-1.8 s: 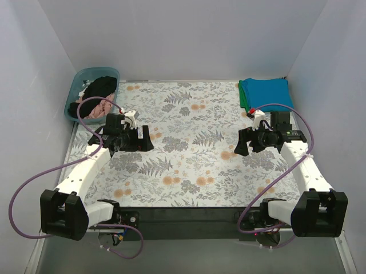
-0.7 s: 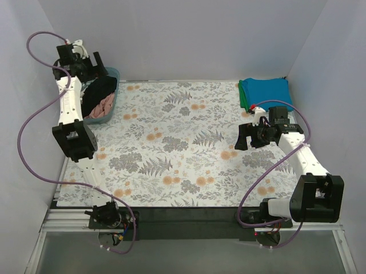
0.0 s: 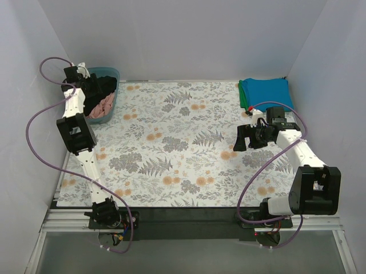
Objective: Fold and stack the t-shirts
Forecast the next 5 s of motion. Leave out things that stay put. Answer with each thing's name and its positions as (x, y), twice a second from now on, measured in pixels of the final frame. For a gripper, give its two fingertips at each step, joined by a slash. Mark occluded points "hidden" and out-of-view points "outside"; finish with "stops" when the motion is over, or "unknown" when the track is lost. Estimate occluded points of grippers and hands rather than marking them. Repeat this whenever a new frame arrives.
black t-shirt: (94, 94) (85, 72) (108, 46) (161, 95) (181, 142) stops
robot's left gripper: (94, 94)/(102, 91) (90, 78)/(92, 77) (91, 15)/(94, 15) (123, 63)/(138, 67) (132, 132)/(142, 135) (135, 152)/(143, 157) (132, 155)/(137, 157) (130, 147)/(130, 147) (131, 119)/(136, 122) (180, 142)/(184, 147) (179, 138)/(182, 142)
robot's right gripper: (234, 149)/(248, 146) (234, 148)/(248, 145) (235, 146)/(250, 143) (237, 145)/(252, 139) (235, 153)/(247, 146) (217, 173)/(223, 164) (219, 169)/(219, 169) (228, 157)/(228, 157) (243, 137)/(243, 137) (243, 147)/(243, 147) (242, 144)/(242, 144)

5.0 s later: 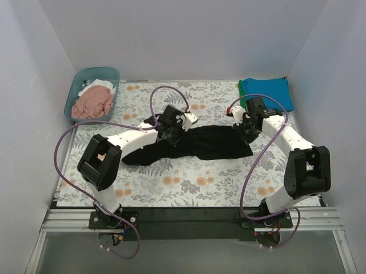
black t-shirt: (183, 142) (184, 141) (184, 140) (184, 140) (184, 140) (184, 140) (184, 140) (184, 139) (180, 130) (179, 106) (184, 93)
robot's left gripper: (178, 140)/(178, 140) (162, 112)/(162, 113) (162, 115)/(166, 117) (179, 115)/(183, 117) (169, 122)/(174, 124) (166, 120)/(170, 122) (167, 123)/(169, 124) (159, 118)/(160, 118) (143, 89)/(144, 89) (98, 31)/(99, 31) (82, 19)/(84, 19)
robot's right gripper: (243, 143)/(243, 143) (243, 138)/(243, 138) (243, 138)/(243, 138) (242, 141)/(242, 141) (242, 142)/(242, 142) (242, 142)/(242, 142) (242, 142)/(242, 142) (242, 142)/(242, 142) (244, 134)/(244, 134) (262, 84)/(262, 84) (283, 61)/(283, 61)

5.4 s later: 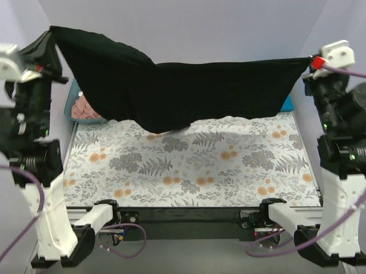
black t-shirt: (169, 87) (159, 126) (173, 138) (186, 149) (192, 153) (196, 156) (201, 161) (202, 162) (201, 163) (200, 163) (186, 160)
robot's left gripper: (46, 29)/(49, 30) outside (81, 61)/(83, 61) (120, 94)/(121, 95) (131, 95)/(132, 95) (141, 116)/(142, 116) (156, 149)/(157, 149) (155, 157)/(156, 158) (133, 146)/(138, 147) (131, 156)/(134, 156) (121, 132)/(123, 132)
robot's right gripper: (314, 57)/(314, 57) (363, 52)/(363, 52) (279, 71)/(279, 71) (249, 96)/(249, 96) (247, 93)/(247, 93) (252, 94)/(252, 94) (255, 102)/(255, 102) (257, 110)/(257, 110) (253, 114)/(261, 106) (248, 135)/(249, 134) (237, 150)/(238, 148)

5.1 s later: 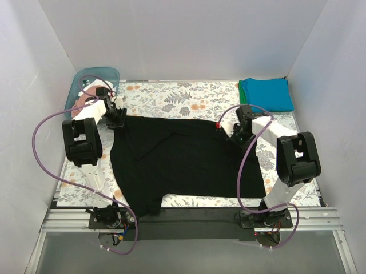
robot's left gripper: (121, 131)/(127, 131) (129, 132)/(137, 133) (130, 142)/(138, 143) (142, 143)/(150, 145) (139, 147)/(147, 149) (136, 147)/(145, 150) (135, 148)/(144, 151) (138, 154)/(145, 156) (142, 156)/(143, 157) (143, 155)/(143, 155) (143, 153)/(144, 154)
robot's right gripper: (237, 154)/(239, 151) (241, 141)/(244, 138) (246, 135)/(251, 130) (251, 131)/(255, 127) (256, 135)/(263, 133) (254, 138)/(259, 137) (259, 137)/(259, 137) (256, 134)/(260, 133) (198, 112)/(201, 109) (169, 129)/(174, 124) (165, 134)/(170, 130)

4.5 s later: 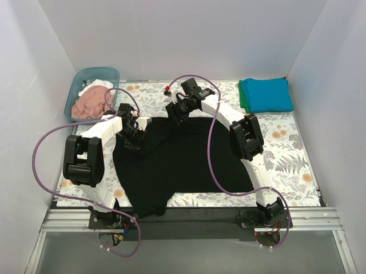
robot's left gripper: (143, 155)/(144, 155) (143, 153)/(144, 153) (143, 150)/(143, 150) (142, 149)/(143, 150) (142, 149)/(143, 149) (142, 149)/(143, 150) (142, 141)/(142, 142) (139, 134)/(140, 134) (137, 147)/(137, 148) (120, 124)/(127, 124) (127, 125)/(131, 124)
robot's right gripper: (168, 128)/(173, 123) (166, 133)/(169, 131) (166, 134)/(169, 132) (164, 132)/(167, 129) (165, 133)/(168, 131) (166, 134)/(169, 132) (167, 131)/(167, 131) (165, 125)/(165, 125) (169, 137)/(169, 137) (193, 118)/(197, 116) (233, 129)/(235, 128)

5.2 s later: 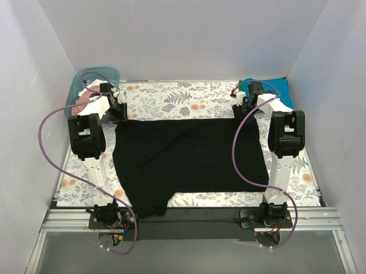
robot's left gripper: (125, 125)/(128, 125) (126, 116)/(132, 115) (173, 123)/(179, 127) (169, 128)/(174, 132) (155, 124)/(160, 126) (159, 127)/(164, 128) (160, 129)/(165, 130) (160, 131)/(165, 132) (159, 130)/(164, 132) (158, 130)/(163, 131) (164, 132)/(165, 132)
robot's right gripper: (236, 128)/(238, 127) (237, 123)/(243, 121) (240, 123)/(244, 121) (235, 126)/(238, 125) (215, 124)/(217, 123) (219, 125)/(221, 124) (220, 126)/(222, 125) stops

